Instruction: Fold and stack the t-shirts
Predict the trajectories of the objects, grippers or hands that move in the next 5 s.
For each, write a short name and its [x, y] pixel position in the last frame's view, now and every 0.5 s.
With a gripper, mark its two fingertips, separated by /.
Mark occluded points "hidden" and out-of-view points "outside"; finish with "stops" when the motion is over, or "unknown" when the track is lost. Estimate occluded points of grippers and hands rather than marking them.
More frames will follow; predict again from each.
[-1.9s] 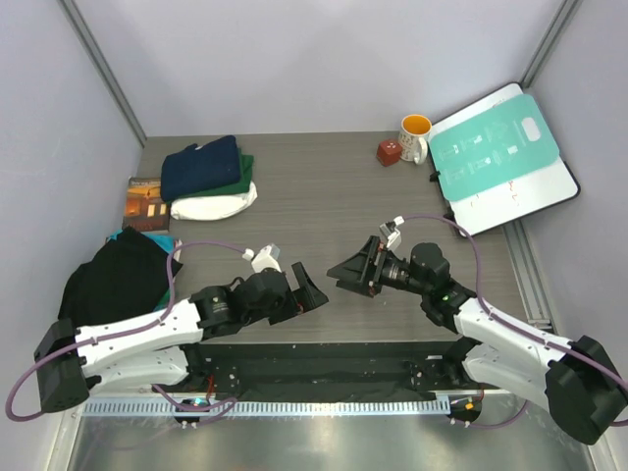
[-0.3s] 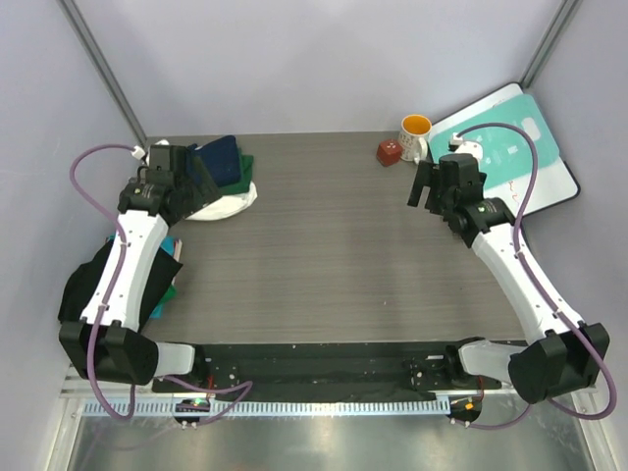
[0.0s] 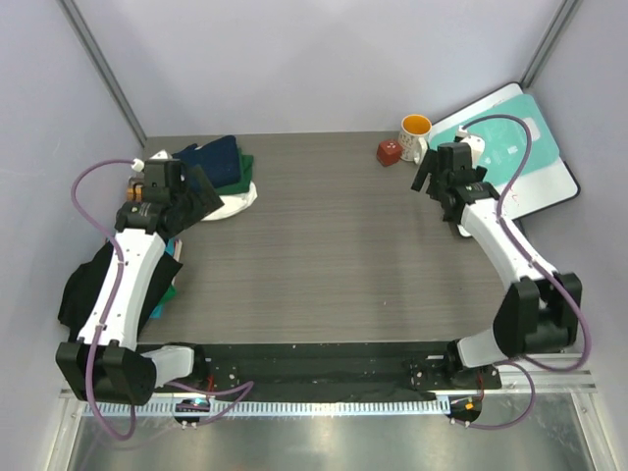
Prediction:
robot's left gripper: [188, 221]/[219, 201] [194, 232]/[225, 213] [203, 242]/[232, 223] [201, 239]/[231, 221] [202, 240]/[232, 222] [206, 244]/[235, 225] [210, 246]/[238, 228] [213, 245]/[240, 227] stops
robot's right gripper: [422, 183]/[455, 194] [407, 149]/[437, 160] [390, 195]/[416, 205] [407, 188]/[431, 203] [421, 152]/[446, 165] [409, 158]/[433, 168] [404, 156]/[430, 164] [415, 160]/[442, 168] [413, 139]/[440, 146] [398, 143]/[423, 149] [404, 143]/[411, 144]

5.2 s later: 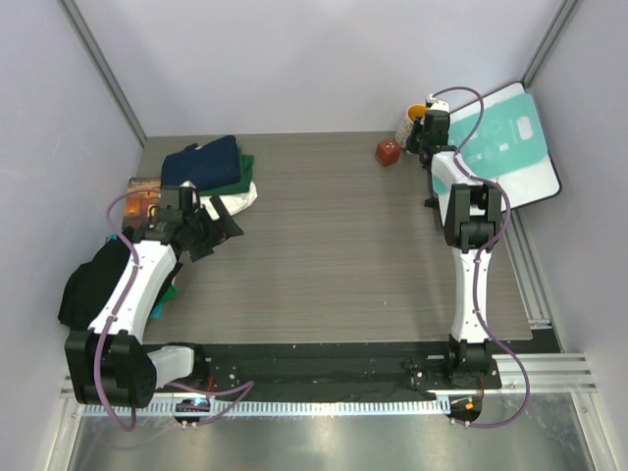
white patterned mug with orange interior: [413, 127] [382, 138] [350, 150] [324, 164] [325, 191] [359, 227] [398, 248] [425, 254] [437, 252] [462, 256] [475, 253]
red cube: [388, 152] [361, 165] [335, 177] [310, 190] [292, 202] [287, 205] stops
robot's right gripper: [407, 142]/[412, 143] [402, 145]/[407, 145] [365, 163]/[371, 163] [318, 181]/[324, 180] [318, 201]/[323, 200] [360, 242]/[366, 242] [391, 264]/[398, 265] [416, 272]/[422, 275] [425, 268]/[430, 273] [447, 276]/[453, 280] [458, 270]/[463, 275]

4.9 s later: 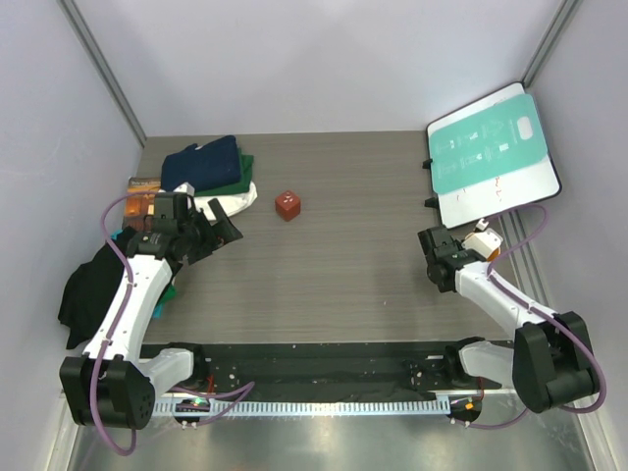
white patterned mug with orange interior: [475, 253] [481, 251] [481, 250] [484, 244] [488, 240] stops
robot's left gripper: [212, 250]/[240, 234] [213, 250]/[240, 234] [213, 250]/[240, 234] [212, 251]/[240, 235] [211, 253]/[239, 237] [212, 253]/[239, 237] [213, 253]/[240, 236] [214, 252]/[242, 236] [223, 244]/[250, 227] [272, 197]/[296, 184] [278, 208]/[303, 197]
robot's right gripper: [457, 270]/[462, 275] [461, 267]/[466, 272] [461, 265]/[466, 270] [464, 258]/[468, 263] [464, 251]/[469, 256] [445, 260]/[463, 278] [424, 266]/[444, 282] [364, 240]/[386, 247] [319, 229]/[341, 230] [333, 231]/[355, 233] [338, 231]/[360, 232]

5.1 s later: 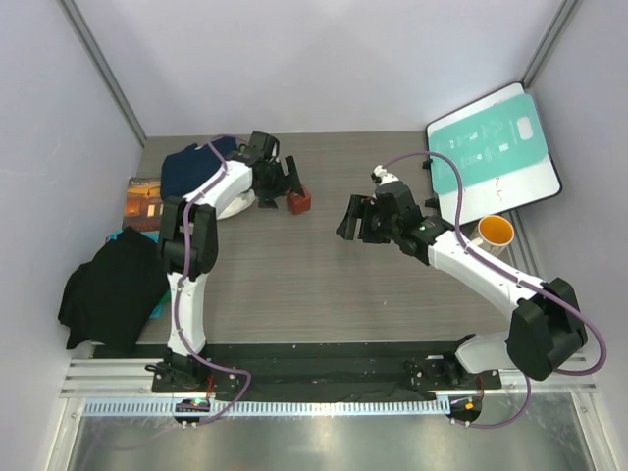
red cube: [298, 200] [303, 199] [307, 197] [307, 197] [307, 196] [296, 191] [276, 183] [236, 166] [185, 143] [196, 160] [218, 162]
robot's left gripper: [280, 206]/[305, 195] [295, 203]/[321, 195] [301, 209]/[327, 205] [294, 206]/[321, 203] [292, 203]/[319, 201] [296, 198]/[318, 196] [292, 202]/[314, 201] [225, 171]/[247, 163] [175, 158]/[195, 146] [185, 167]/[205, 156] [188, 169]/[207, 159]
robot's right gripper: [339, 230]/[361, 232] [343, 232]/[365, 235] [345, 237]/[368, 240] [346, 240]/[369, 243] [345, 241]/[367, 244] [345, 241]/[367, 244] [343, 242]/[365, 246] [343, 243]/[365, 246] [342, 246]/[363, 249] [342, 250]/[363, 254] [340, 256]/[360, 260]

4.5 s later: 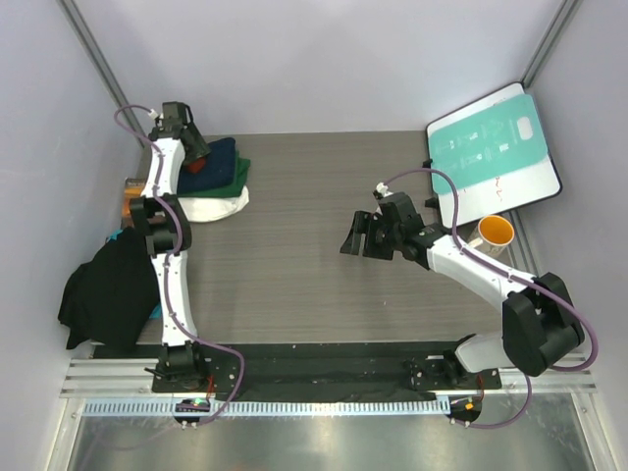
red cube: [195, 160] [217, 162] [238, 165] [257, 167] stops
robot's left gripper: [185, 167]/[204, 156] [187, 169]/[207, 158] [227, 164]/[249, 157] [247, 173]/[268, 168] [251, 179]/[272, 174] [252, 173]/[272, 168] [246, 172]/[272, 165] [238, 148]/[266, 138] [205, 171]/[236, 158] [209, 193]/[236, 177] [224, 217]/[251, 203]
robot's right gripper: [342, 250]/[363, 253] [341, 256]/[361, 260] [342, 261]/[362, 265] [345, 263]/[364, 267] [348, 265]/[368, 269] [348, 266]/[368, 270] [348, 267]/[368, 271] [349, 265]/[368, 270] [348, 264]/[367, 268] [352, 261]/[372, 266] [404, 191]/[433, 197]

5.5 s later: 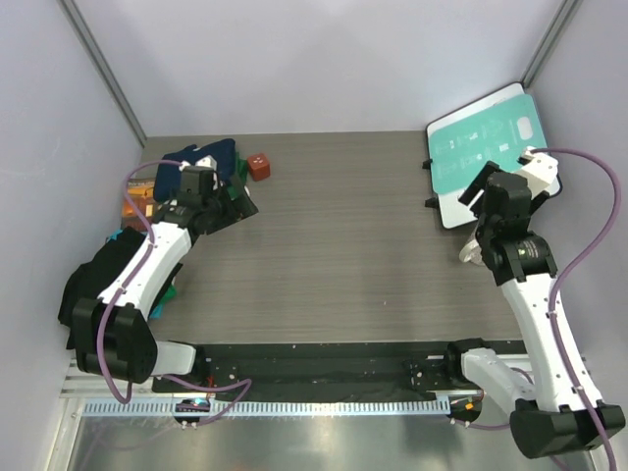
navy t-shirt: [195, 170] [195, 170] [195, 170] [195, 170] [195, 170] [196, 169] [198, 168] [202, 159] [238, 180] [300, 254] [299, 257]
robot's left gripper: [228, 221]/[256, 209] [226, 222]/[254, 210] [202, 215]/[229, 197] [190, 198]/[215, 178] [195, 188]/[218, 169] [203, 195]/[220, 181] [210, 185]/[210, 184] [193, 148]/[194, 148] [247, 147]/[248, 147] [287, 257]/[287, 256] [288, 264]/[289, 264]
robot's right gripper: [476, 186]/[507, 203] [466, 193]/[491, 210] [405, 205]/[431, 214] [393, 216]/[413, 223] [394, 216]/[415, 222] [395, 217]/[417, 223] [395, 220]/[417, 226] [394, 225]/[416, 232] [391, 230]/[412, 238] stops

